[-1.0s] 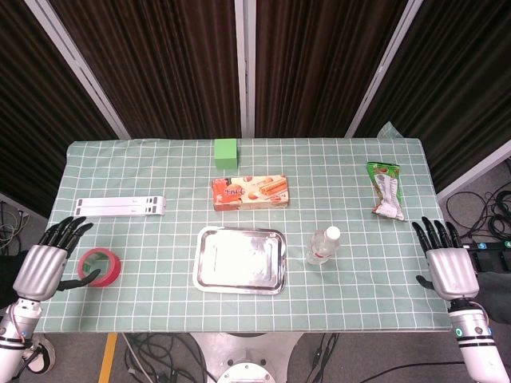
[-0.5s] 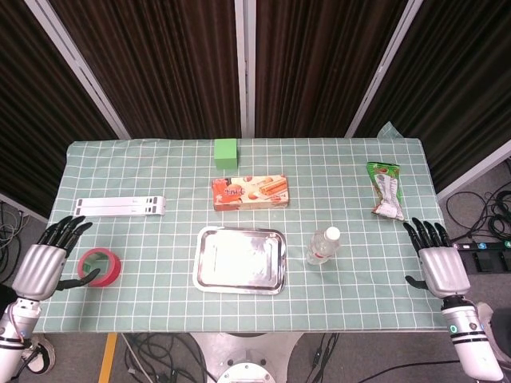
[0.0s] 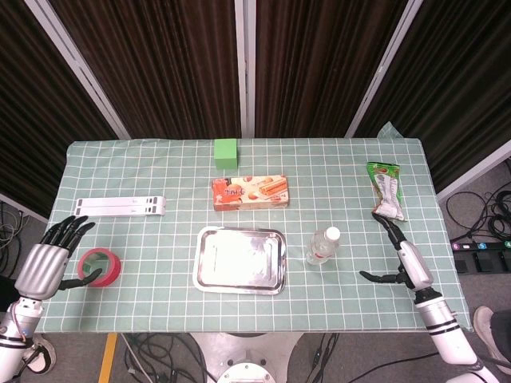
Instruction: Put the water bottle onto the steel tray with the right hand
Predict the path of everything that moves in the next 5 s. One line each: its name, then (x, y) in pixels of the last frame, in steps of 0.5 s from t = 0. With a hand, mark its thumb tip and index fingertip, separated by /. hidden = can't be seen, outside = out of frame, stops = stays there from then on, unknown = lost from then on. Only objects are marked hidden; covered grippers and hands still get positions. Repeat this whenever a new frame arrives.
clear water bottle with white cap: (323, 246) (323, 246) (322, 244) (318, 237) (314, 226) (311, 223) (299, 227) (309, 229) (306, 233) (275, 237) (253, 241)
right robot hand: (360, 272)/(372, 213) (324, 261)/(330, 210) (305, 256)/(307, 216) (300, 249)/(304, 227) (292, 238)/(296, 216) (287, 236)/(291, 212) (278, 241)/(282, 217) (289, 243)/(294, 221) (286, 246)/(290, 225) (257, 252)/(260, 230) (237, 257)/(239, 234)

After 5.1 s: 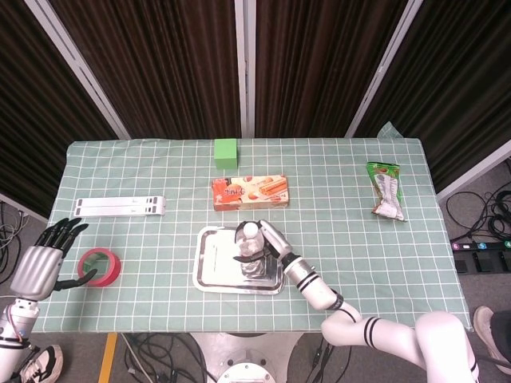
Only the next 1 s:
right robot hand: (234, 258)/(236, 235) (236, 270)/(228, 238) (279, 271)/(263, 222)

